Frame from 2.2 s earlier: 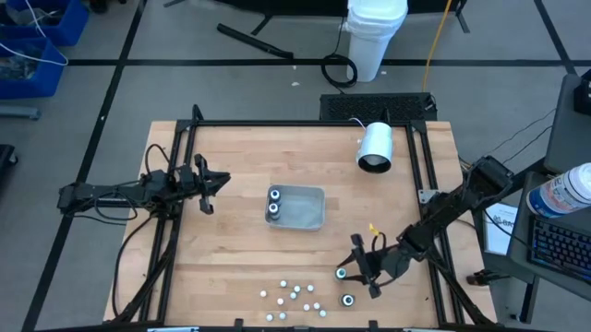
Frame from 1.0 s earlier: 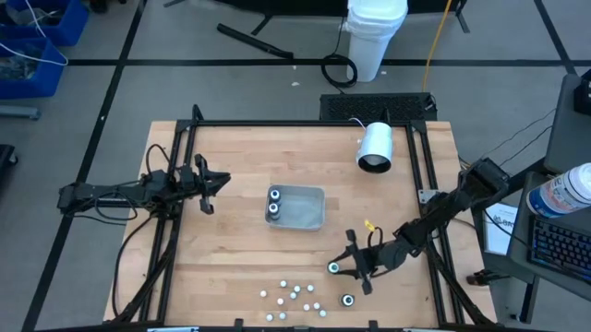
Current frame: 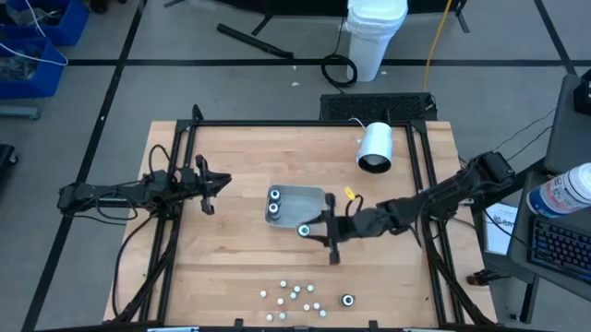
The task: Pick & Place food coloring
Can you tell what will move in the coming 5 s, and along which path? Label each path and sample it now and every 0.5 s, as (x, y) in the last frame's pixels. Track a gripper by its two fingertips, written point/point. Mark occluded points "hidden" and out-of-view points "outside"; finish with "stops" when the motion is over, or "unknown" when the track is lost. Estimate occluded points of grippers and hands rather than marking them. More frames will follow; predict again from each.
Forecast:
dark food coloring bottle with white cap: (304, 231) (283, 215) (284, 208) (286, 200) (288, 195) (291, 198) (289, 196) (287, 198) stops
robot's right gripper: (300, 233)/(300, 225) (279, 214)/(280, 206) (272, 196)/(273, 189) (277, 193)/(279, 186) (286, 195)/(288, 188) (287, 197)/(290, 190) (286, 194)/(289, 188) (284, 198)/(286, 192) stops

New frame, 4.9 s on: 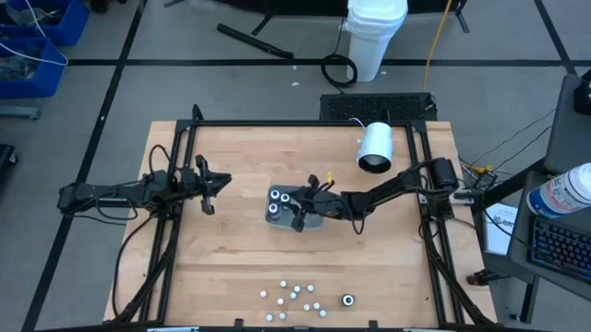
robot's right gripper: (281, 200)/(284, 193) (282, 198)/(285, 192) (282, 199)/(285, 191) (282, 198)/(285, 192) (281, 197)/(283, 191) (281, 196)/(284, 191) (280, 198)/(284, 189) (282, 199)/(286, 187) (325, 234)/(326, 219) (363, 227)/(365, 218) (368, 215)/(368, 215)

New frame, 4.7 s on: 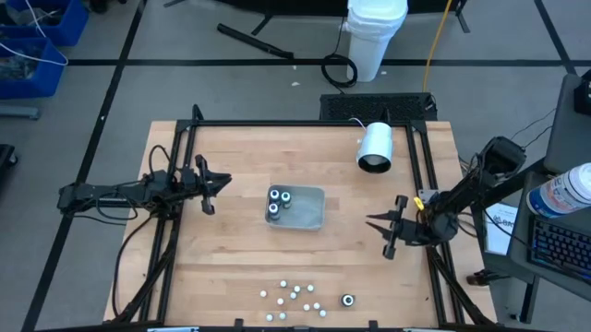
robot's right gripper: (366, 221)/(367, 217) (367, 213)/(367, 213) (358, 236)/(358, 236) (345, 272)/(344, 266) (359, 305)/(352, 287) (353, 304)/(345, 286) (351, 306)/(343, 290) (351, 308)/(342, 292) (349, 315)/(340, 300) (347, 311)/(340, 298) (339, 300)/(335, 293)

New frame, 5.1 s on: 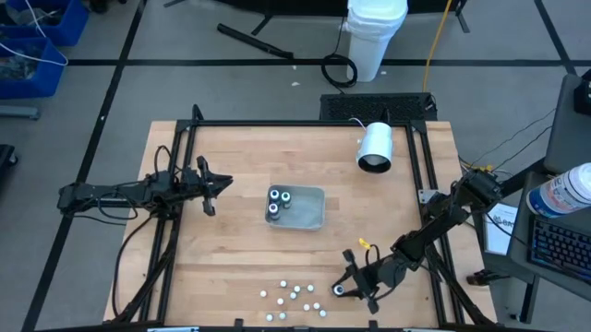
dark food coloring bottle with white cap: (339, 290) (323, 257) (307, 225) (294, 217) (288, 215) (286, 215) (286, 213) stops
robot's right gripper: (335, 296)/(332, 288) (327, 267)/(326, 258) (301, 227)/(302, 218) (283, 217)/(284, 210) (279, 215)/(281, 207) (281, 214)/(284, 207) (280, 213)/(283, 206) (281, 211)/(283, 204) (281, 210)/(283, 203) (279, 212)/(282, 204) (278, 211)/(282, 198)

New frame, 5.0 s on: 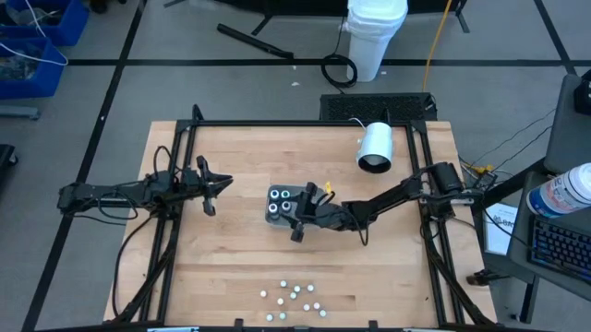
robot's left gripper: (233, 177)/(234, 180) (233, 177)/(234, 180) (233, 176)/(234, 179) (233, 176)/(234, 179) (234, 178)/(235, 181) (234, 201)/(234, 204) (248, 233)/(248, 236) (259, 285)/(259, 289) (266, 289)/(263, 303) stops
robot's right gripper: (278, 211)/(282, 198) (306, 219)/(307, 216) (346, 223)/(346, 223) (360, 210)/(360, 210) stops

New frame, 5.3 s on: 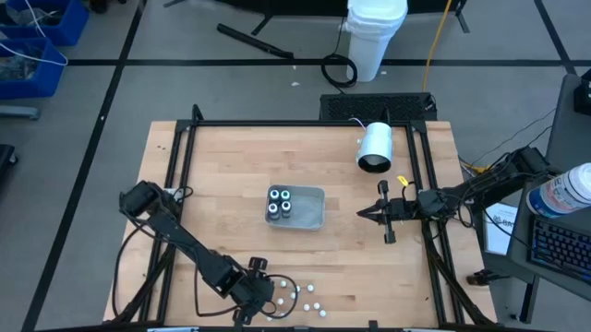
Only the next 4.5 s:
robot's left gripper: (267, 289)/(263, 303) (269, 286)/(266, 300) (268, 290)/(266, 298) (269, 288)/(267, 293) (302, 248)/(301, 252) (312, 204)/(312, 207) (313, 203)/(312, 206) (317, 204)/(317, 207) stops

